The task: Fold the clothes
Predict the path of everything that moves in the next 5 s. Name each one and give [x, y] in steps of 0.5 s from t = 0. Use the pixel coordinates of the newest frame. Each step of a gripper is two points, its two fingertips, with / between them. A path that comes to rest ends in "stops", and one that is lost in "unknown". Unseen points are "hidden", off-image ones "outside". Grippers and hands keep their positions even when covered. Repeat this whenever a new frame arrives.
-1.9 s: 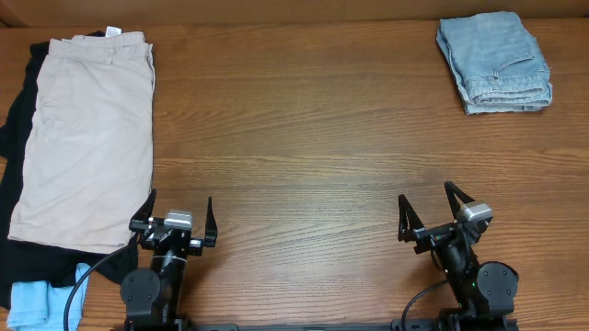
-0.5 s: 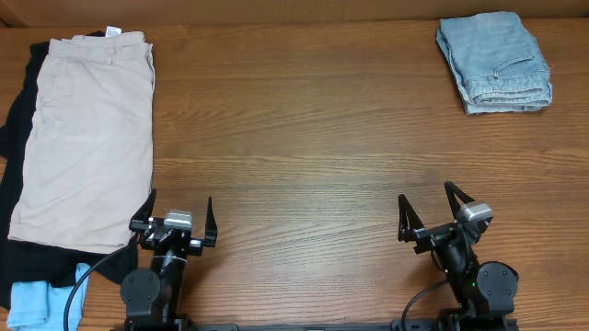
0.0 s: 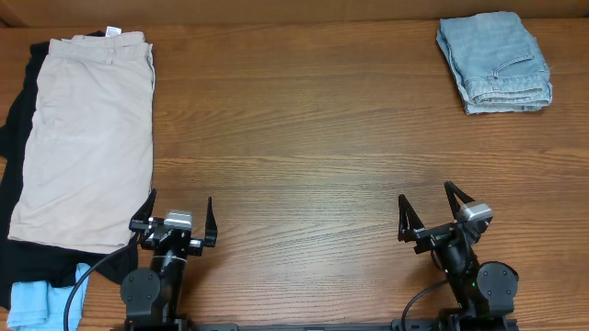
robot's left gripper: [157, 191]/[208, 198] [157, 191]/[208, 198] [157, 191]/[208, 198] [157, 191]/[208, 198] [157, 191]/[208, 198] [157, 191]/[208, 198] [141, 191]/[197, 196] [110, 167]/[174, 169] [107, 167]/[172, 168] [114, 120]/[170, 123] [50, 111]/[101, 102]
robot's right gripper: [401, 196]/[445, 184] [401, 196]/[445, 184] [401, 196]/[445, 184] [401, 196]/[445, 184] [401, 196]/[445, 184] [401, 196]/[445, 184] [412, 189]/[459, 177] [412, 191]/[462, 174] [421, 129]/[475, 117] [396, 106]/[440, 98] [400, 106]/[444, 101]

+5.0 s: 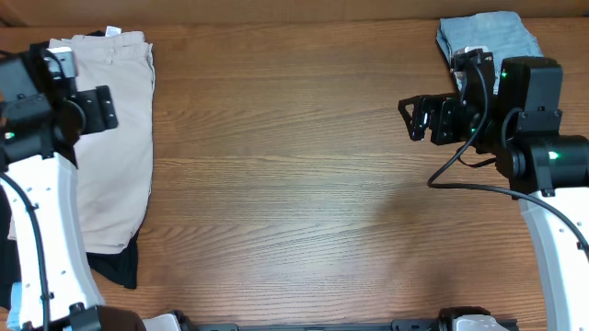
beige shorts: [87, 144] [87, 144] [87, 144] [88, 144] [105, 143] [177, 145] [249, 148] [278, 149] stops
robot's left gripper: [50, 111]/[101, 102] [9, 98]/[46, 93] [38, 118]/[68, 114] [62, 117]/[63, 117] [113, 70]/[114, 70] [332, 96]/[332, 96] [300, 76]/[343, 84] [161, 46]/[211, 37] [157, 48]/[207, 40] [159, 51]/[208, 43] [164, 49]/[214, 46]
robot's right gripper: [400, 106]/[444, 101] [395, 109]/[435, 107] [393, 108]/[431, 106] [395, 106]/[429, 105] [408, 105]/[443, 108] [460, 106]/[501, 120] [432, 110]/[475, 119] [301, 149]/[338, 135] [268, 162]/[299, 141] [299, 168]/[300, 168] [347, 200]/[347, 200]

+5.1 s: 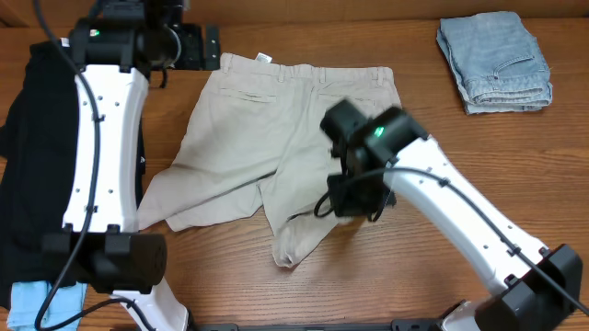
beige shorts: [279, 148] [290, 165] [290, 165] [290, 165] [289, 161] [270, 139] [216, 126] [221, 124] [221, 124] [221, 124] [230, 124]
robot's left gripper: [171, 50]/[221, 49] [243, 66]/[283, 79] [280, 128]/[316, 137] [306, 127]/[335, 151] [343, 130]/[359, 163] [282, 85]/[313, 103] [183, 23]/[225, 21] [169, 3]/[220, 3] [178, 30]/[227, 29] [193, 42]/[244, 43] [187, 42]/[238, 43]
robot's right gripper: [349, 216]/[349, 216] [346, 278]/[394, 288] [362, 209]/[405, 224] [371, 196]/[415, 211] [400, 183]/[441, 206] [399, 182]/[440, 204] [367, 168]/[407, 180] [268, 201]/[304, 193] [273, 175]/[306, 171] [273, 173]/[307, 171] [308, 146]/[345, 156]

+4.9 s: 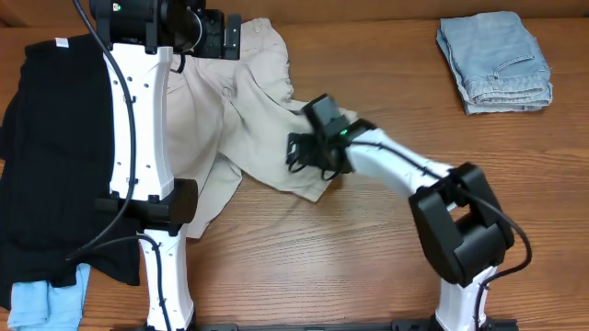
beige shorts: [223, 123] [261, 127] [269, 129] [276, 131] stops
robot's left gripper: [188, 42]/[238, 43] [186, 43]/[237, 42] [186, 42]/[237, 42] [186, 42]/[237, 41] [187, 36]/[238, 36] [187, 33]/[238, 33] [187, 33]/[238, 33] [182, 41]/[233, 43] [150, 67]/[195, 70] [174, 89]/[213, 98] [173, 106]/[209, 114]
robot's right gripper: [291, 154]/[329, 160] [374, 129]/[410, 142] [380, 122]/[419, 133] [380, 122]/[418, 133] [380, 122]/[418, 133] [380, 122]/[418, 133] [380, 122]/[418, 133] [380, 122]/[418, 133] [376, 118]/[413, 130] [366, 117]/[401, 130] [365, 121]/[401, 134]

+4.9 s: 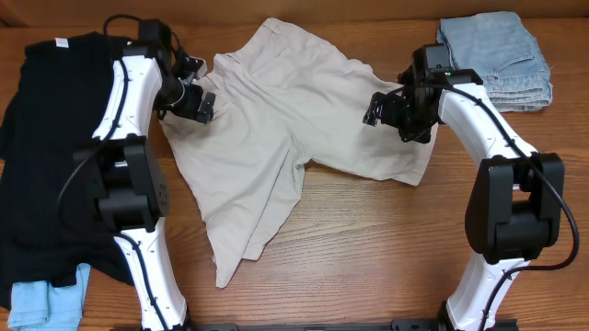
beige shorts: [278, 131] [279, 132] [274, 136] [270, 140] [271, 140] [272, 140] [280, 145] [312, 164] [311, 164] [308, 166] [304, 167]
robot's left gripper: [175, 108]/[212, 116] [171, 118]/[207, 126] [149, 149]/[190, 147] [118, 47]/[170, 44] [100, 33]/[159, 31] [102, 38]/[161, 35] [102, 38]/[161, 35] [104, 38]/[163, 36] [212, 56]/[250, 76] [260, 107]/[285, 126] [248, 118]/[280, 132]
robot's right gripper: [365, 121]/[401, 134] [365, 123]/[401, 136] [366, 125]/[402, 138] [302, 157]/[343, 152] [279, 198]/[311, 197] [277, 198]/[302, 200] [308, 208]/[308, 209] [399, 199]/[417, 205] [423, 144]/[452, 159] [419, 142]/[450, 155] [419, 140]/[451, 153]

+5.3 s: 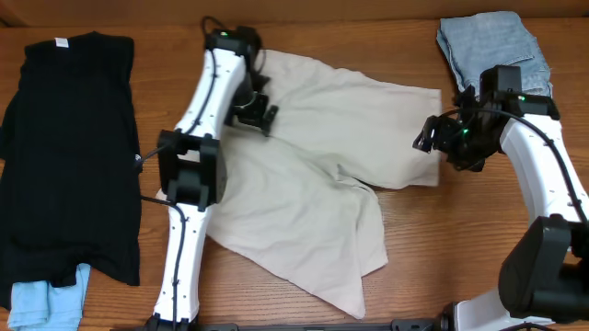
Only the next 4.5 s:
beige shorts: [302, 168] [258, 166] [252, 163] [256, 164] [272, 160] [282, 156] stops
robot's left gripper: [231, 125]/[268, 133] [175, 138]/[214, 132] [186, 68]/[230, 66] [167, 37]/[220, 40] [167, 39]/[221, 46] [152, 43]/[208, 47] [104, 140]/[168, 121] [151, 233]/[182, 195] [174, 251]/[186, 219] [169, 238]/[174, 224]
robot's right gripper: [415, 145]/[447, 159] [401, 154]/[432, 167] [341, 207]/[370, 207] [348, 214]/[348, 214] [389, 172]/[389, 172] [386, 151]/[431, 151] [404, 180]/[453, 201] [378, 204]/[419, 229] [374, 209]/[411, 230] [360, 221]/[397, 238]

